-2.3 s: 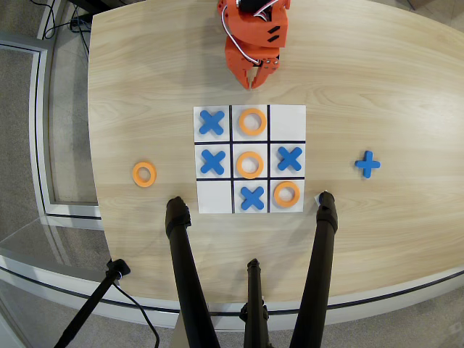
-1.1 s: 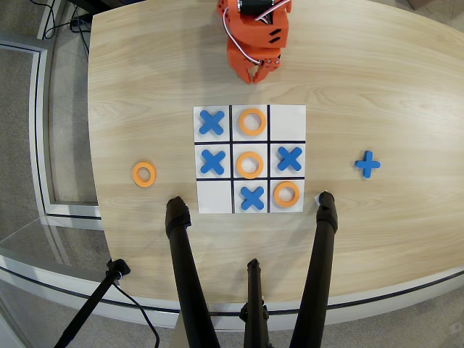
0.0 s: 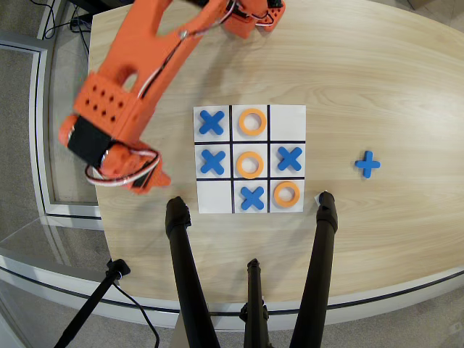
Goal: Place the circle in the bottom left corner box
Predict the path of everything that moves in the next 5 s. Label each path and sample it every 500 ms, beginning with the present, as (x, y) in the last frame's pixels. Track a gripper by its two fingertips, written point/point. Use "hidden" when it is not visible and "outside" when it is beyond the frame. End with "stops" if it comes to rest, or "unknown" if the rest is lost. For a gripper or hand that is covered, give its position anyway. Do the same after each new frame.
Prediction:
orange ring: hidden hidden (144, 174) hidden hidden hidden hidden hidden hidden hidden (268, 111)
gripper: (141, 163)/(167, 179) (145, 186)/(170, 202) (140, 183)/(165, 199) (139, 177)/(164, 192) (147, 177)/(171, 192) (141, 172)/(164, 187) (155, 167)/(180, 181) (154, 176)/(157, 178) (153, 171)/(155, 173) (187, 160)/(191, 162) (282, 111)/(286, 111)

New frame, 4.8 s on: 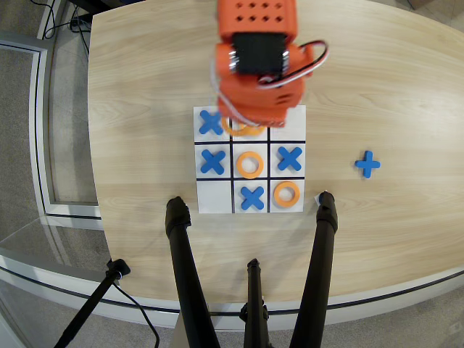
orange ring: (237, 120) (285, 108) (287, 112) (288, 118) (289, 123) stops
gripper: (250, 122)/(253, 123) (302, 105)/(305, 105) (296, 112)/(300, 112) (296, 116)/(299, 116) (295, 121)/(298, 121) (294, 122)/(298, 122) (298, 131)/(313, 132) (276, 105)/(294, 105) (247, 91)/(248, 91) (188, 54)/(188, 54) (180, 10)/(180, 10)

